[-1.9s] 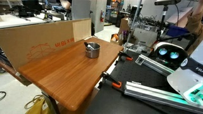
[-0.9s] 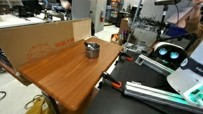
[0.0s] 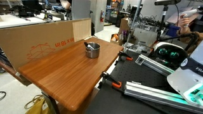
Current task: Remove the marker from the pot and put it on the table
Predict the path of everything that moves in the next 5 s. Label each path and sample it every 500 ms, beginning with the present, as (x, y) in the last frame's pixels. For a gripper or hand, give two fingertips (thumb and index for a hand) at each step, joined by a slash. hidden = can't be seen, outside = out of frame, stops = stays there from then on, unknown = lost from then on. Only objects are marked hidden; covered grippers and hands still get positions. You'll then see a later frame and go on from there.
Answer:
human hand holding controller: (185, 15)/(181, 16) (179, 25)/(175, 25) (177, 28)/(173, 29) (176, 30)/(173, 31) (175, 34)/(171, 35) (173, 37)/(169, 38) (172, 41)/(168, 41) outside outside outside outside
gripper: outside (113, 21)/(108, 19) (111, 29)/(110, 30) (105, 28)/(107, 32) (98, 30)/(99, 35) (97, 35)/(98, 40) (96, 37)/(96, 42) (93, 40)/(93, 45) (89, 42)/(89, 48) (87, 41)/(87, 47) (86, 43)/(86, 46)

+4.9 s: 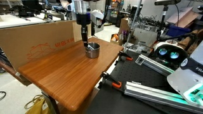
black and white marker: (90, 48) (91, 47) (91, 46) (91, 33) (98, 27) (106, 36) (110, 43) (109, 44) (107, 44) (105, 45) (104, 45)
human hand holding controller: outside outside (167, 35)/(163, 36) (165, 29)/(162, 30) (163, 32)/(160, 34) (159, 39)/(156, 41) (155, 45)/(152, 47) (153, 47)/(149, 49) (151, 49)/(147, 51) (151, 51)/(147, 53) (152, 48)/(148, 51)
gripper: (86, 43)/(86, 46) (86, 44)/(86, 45) (86, 42)/(86, 43) (84, 26)/(84, 27) (95, 19)/(94, 19) (103, 31)/(102, 32) (107, 37)/(106, 38) (106, 40)/(105, 41) (102, 41)/(101, 41) (100, 43)/(99, 44) (100, 42)/(96, 44)

